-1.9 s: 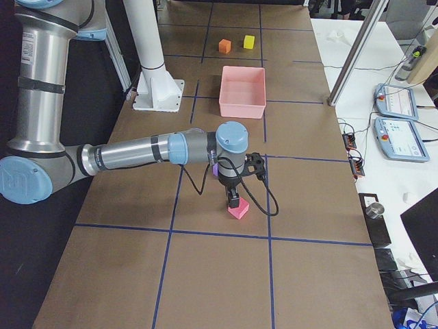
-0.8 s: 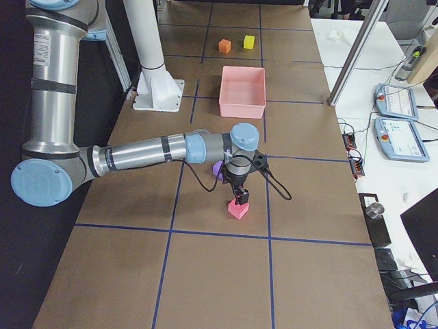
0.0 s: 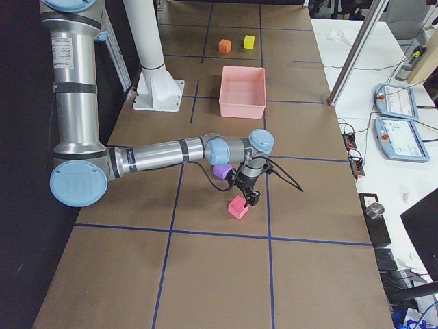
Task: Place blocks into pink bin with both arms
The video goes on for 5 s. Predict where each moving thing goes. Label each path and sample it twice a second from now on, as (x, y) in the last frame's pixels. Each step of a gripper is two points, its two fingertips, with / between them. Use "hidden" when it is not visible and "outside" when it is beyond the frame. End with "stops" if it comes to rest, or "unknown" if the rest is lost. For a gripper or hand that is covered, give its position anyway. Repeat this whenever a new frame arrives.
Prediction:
pink-red block: (238, 208) (238, 208) (238, 208) (238, 207) (238, 185) (238, 150) (238, 115) (237, 99) (237, 98) (236, 97) hidden
robot's left gripper: outside outside outside outside outside outside outside outside outside/(243, 1) (248, 13)/(244, 18) (248, 27)/(245, 33)
robot's right gripper: (230, 191)/(245, 206) (233, 197)/(248, 212) (230, 201)/(245, 215) (231, 203)/(242, 214) (238, 181)/(246, 191) (242, 132)/(243, 143) (235, 93)/(234, 102) (230, 81)/(228, 88) (234, 78)/(231, 90) (241, 85)/(239, 98) (248, 99)/(250, 113)

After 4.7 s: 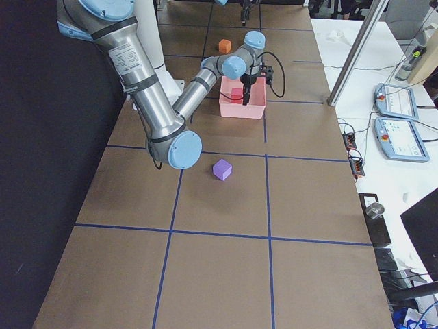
yellow block: hidden hidden hidden (250, 42) (254, 42) (248, 54) (243, 67) (237, 81) (239, 85) stops
robot's left gripper: (248, 20)/(244, 26) (248, 32)/(246, 38) (248, 38)/(246, 45) (248, 41)/(245, 47) (252, 43)/(250, 46) (256, 40)/(256, 44) (242, 59)/(242, 63) (236, 64)/(234, 71) stops
robot's right gripper: (244, 91)/(244, 104) (249, 108)/(252, 123) (248, 115)/(252, 131) (246, 118)/(250, 133) (242, 123)/(246, 139) (232, 147)/(240, 164) (226, 157)/(235, 174) (220, 160)/(232, 175) (213, 160)/(225, 173) (209, 164)/(221, 177) (213, 166)/(224, 178)

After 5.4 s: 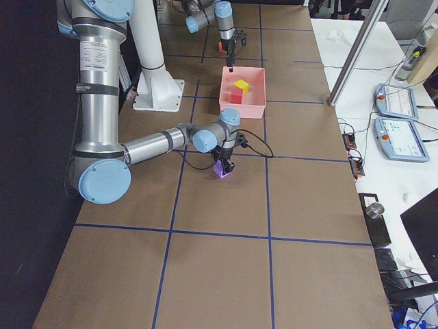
purple block: (222, 168) (228, 146) (233, 112) (236, 90) (243, 96) (250, 103) (253, 106) stops
orange block: (224, 46) (224, 46) (224, 46) (224, 46) hidden hidden hidden hidden hidden hidden (234, 46)
robot's left gripper: (234, 65)/(232, 73) (233, 60)/(230, 69) (234, 48)/(228, 55) (234, 37)/(226, 44) (231, 35)/(222, 41) (231, 39)/(224, 45) (231, 42)/(225, 48) (230, 44)/(225, 50) (226, 47)/(223, 51) (233, 45)/(229, 49) (238, 45)/(236, 49)
robot's right gripper: (216, 165)/(224, 174) (223, 145)/(226, 154) (230, 111)/(229, 120) (236, 84)/(233, 92) (241, 77)/(237, 86) (242, 76)/(237, 87) (241, 78)/(236, 89) (241, 78)/(236, 89) (240, 80)/(237, 92) (245, 90)/(245, 103) (245, 108)/(250, 123)

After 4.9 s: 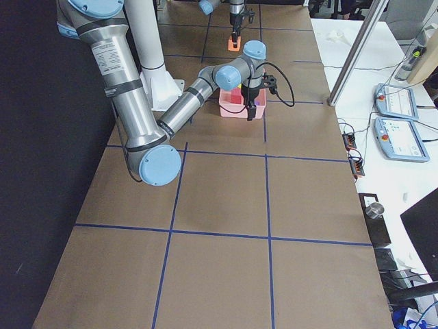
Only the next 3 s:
orange block: (234, 44) (234, 56) (234, 68) (233, 80) stops
robot's left gripper: (237, 45)/(235, 49) (237, 53)/(236, 57) (238, 57)/(237, 65) (244, 45)/(241, 53) (256, 20)/(250, 27) outside/(250, 3) outside
robot's right gripper: (245, 104)/(249, 118) (243, 126)/(250, 142) (239, 140)/(247, 156) (233, 157)/(242, 174) (215, 184)/(222, 205) (204, 201)/(207, 224) (207, 199)/(209, 223)

